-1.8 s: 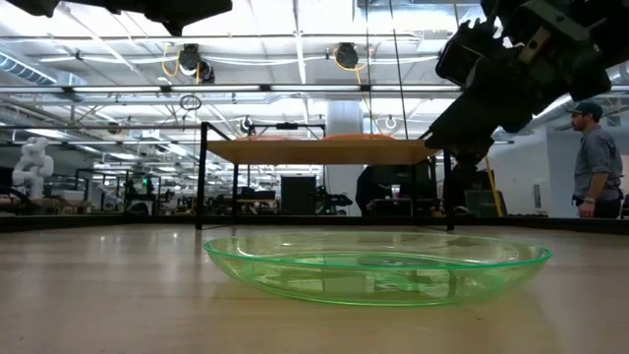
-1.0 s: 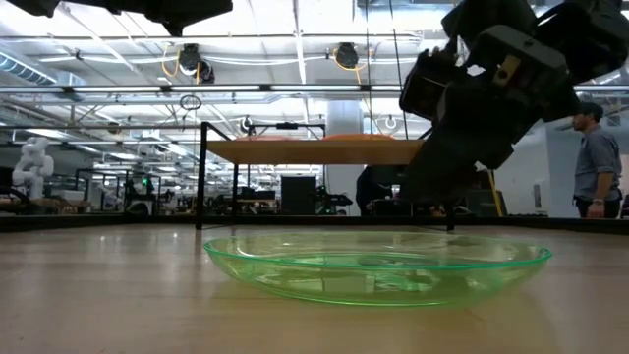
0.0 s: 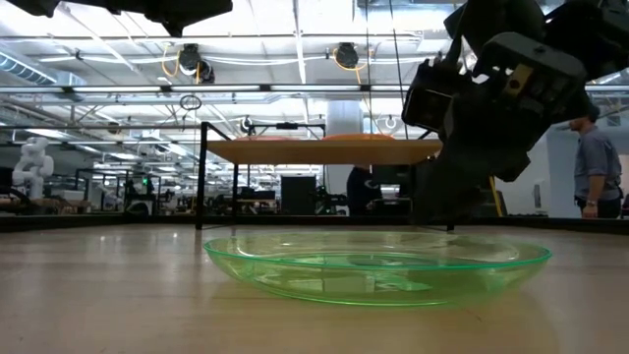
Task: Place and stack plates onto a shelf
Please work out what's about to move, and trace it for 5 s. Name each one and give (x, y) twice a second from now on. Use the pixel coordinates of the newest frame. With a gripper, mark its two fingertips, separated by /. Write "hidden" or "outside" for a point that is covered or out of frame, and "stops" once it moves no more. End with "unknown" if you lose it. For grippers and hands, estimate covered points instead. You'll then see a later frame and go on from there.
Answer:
green translucent plate: (377, 268) (407, 258) (437, 247) (467, 236) (474, 262) (478, 278) (478, 278) (478, 278) (474, 294) (511, 294) (504, 284)
robot's right gripper: (426, 180)/(416, 204) (443, 200)/(435, 228) (445, 216)/(441, 228) (431, 214)/(431, 214) (381, 129)/(381, 129) (428, 130)/(422, 145) (458, 146)/(451, 183) (504, 201)/(495, 238) (506, 227)/(502, 242) (494, 235)/(494, 235) (419, 138)/(419, 138)

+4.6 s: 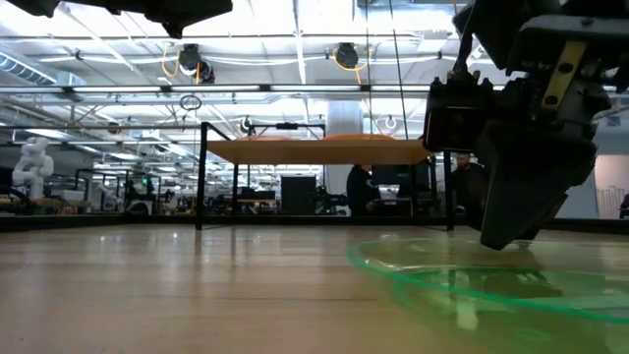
green translucent plate: (521, 293) (499, 281) (499, 281) (499, 281) (499, 281) (495, 280) (489, 281) (481, 281) (465, 273) (438, 227) (393, 148)
robot's left gripper: (233, 5)/outside (233, 5)/outside (233, 5)/outside (235, 10)/(234, 3) (235, 17)/(234, 10) (235, 18)/(234, 10) (235, 18)/(234, 10) (235, 18)/(234, 10) (234, 21)/(234, 13) stops
robot's right gripper: (490, 229)/(490, 229) (412, 130)/(412, 130) (444, 9)/(442, 12) (575, 86)/(517, 110) outside/(581, 196) outside/(589, 212) outside/(572, 192) outside/(554, 214) (609, 243)/(568, 228) (538, 192)/(538, 192) (451, 66)/(451, 66)

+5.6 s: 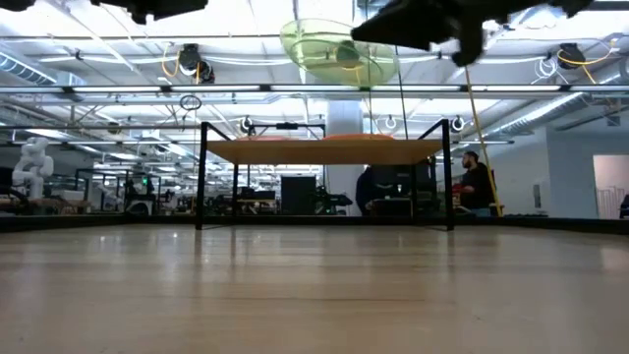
green translucent plate: (339, 53) (313, 52) (287, 81) (273, 120) (275, 128) (272, 132) (268, 141) stops
robot's left gripper: (207, 4)/(209, 0) (202, 47)/(205, 45) (201, 37)/(205, 34) (201, 39)/(204, 36) (201, 40)/(204, 38) (200, 42)/(204, 40) (200, 42)/(204, 40) (200, 55)/(203, 52) (206, 61)/(206, 57) (180, 100)/(177, 97) (173, 112)/(170, 110)
robot's right gripper: (359, 29)/(359, 29) (321, 25)/(321, 25) (287, 60)/(287, 60) (275, 102)/(275, 102) (274, 112)/(274, 112) (273, 112)/(274, 110) (274, 112)/(277, 109) (308, 6)/(311, 5) outside outside outside

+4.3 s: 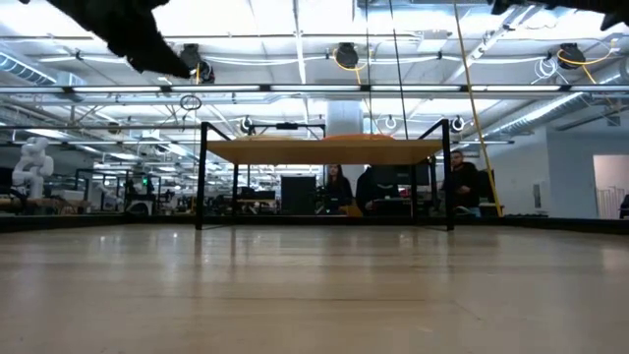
robot's left gripper: (193, 75)/(192, 71) (176, 110)/(173, 107) (163, 126)/(158, 122) (150, 139)/(141, 130) (100, 170)/(87, 163) (87, 195)/(81, 187) (83, 195)/(78, 187) (36, 220)/(25, 210) outside outside outside

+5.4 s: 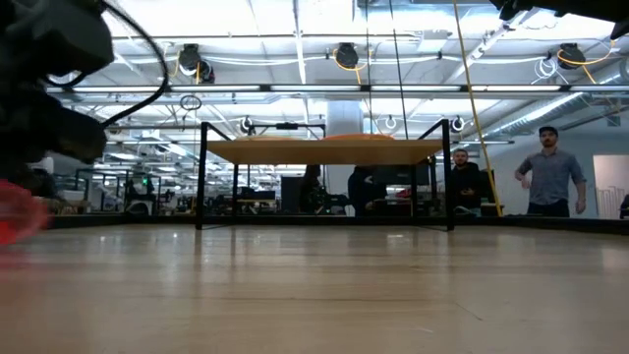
pink translucent plate: (14, 212) (64, 209) (125, 136) (211, 101) (280, 80) (280, 108) (272, 110) (271, 124) (275, 118) (283, 114) (282, 122)
robot's left gripper: outside (89, 185)/(89, 184) (147, 127)/(147, 127) (226, 60)/(226, 60) (258, 78)/(258, 78) (248, 107)/(248, 107) (245, 110)/(245, 110) (245, 121)/(245, 121) (249, 118)/(249, 118) (257, 114)/(257, 113) (251, 120)/(253, 118)

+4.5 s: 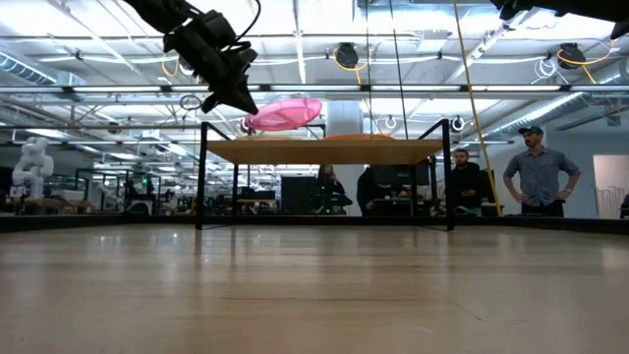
pink translucent plate: (283, 114) (282, 122) (281, 129) (277, 135) (269, 139) (263, 141) stops
robot's left gripper: (257, 114)/(257, 113) (251, 120)/(253, 118) (253, 118)/(256, 115) (273, 113)/(276, 110) (277, 144)/(279, 143) (257, 150)/(260, 150) (271, 124)/(274, 124) (275, 35)/(277, 32) (275, 7)/(277, 3) outside outside

